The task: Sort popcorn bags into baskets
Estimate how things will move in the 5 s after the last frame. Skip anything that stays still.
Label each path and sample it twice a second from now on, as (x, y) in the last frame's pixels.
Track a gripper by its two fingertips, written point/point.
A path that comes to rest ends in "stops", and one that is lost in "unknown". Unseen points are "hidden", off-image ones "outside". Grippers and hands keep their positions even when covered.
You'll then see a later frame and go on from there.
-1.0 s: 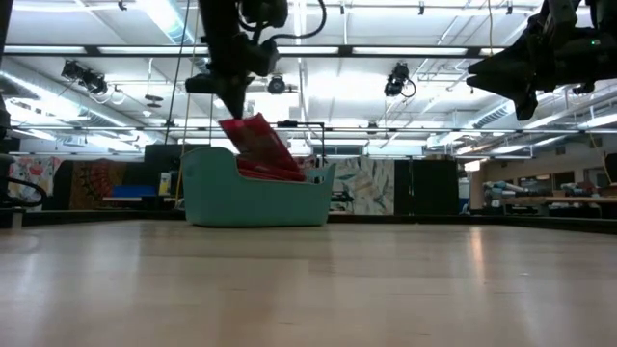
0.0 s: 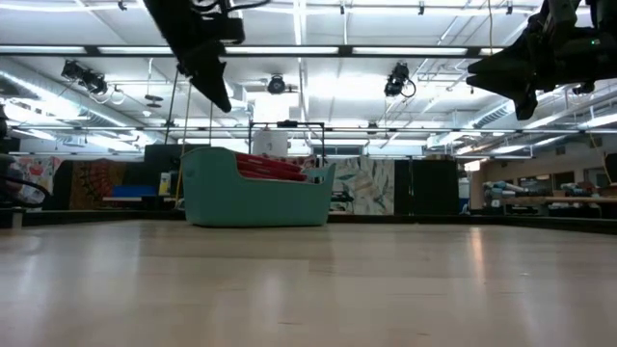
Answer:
robot's left gripper: (229, 112)/(231, 113) (255, 99)/(257, 97) (228, 90)/(229, 88) (196, 83)/(196, 82) (184, 77)/(184, 76) (165, 60)/(165, 60) (162, 69)/(160, 66) stops
robot's right gripper: (467, 69)/(466, 79) (467, 69)/(466, 79) (469, 45)/(467, 59) (470, 41)/(467, 55) (485, 17)/(480, 32) (488, 25)/(482, 39) (479, 48)/(474, 61) stops

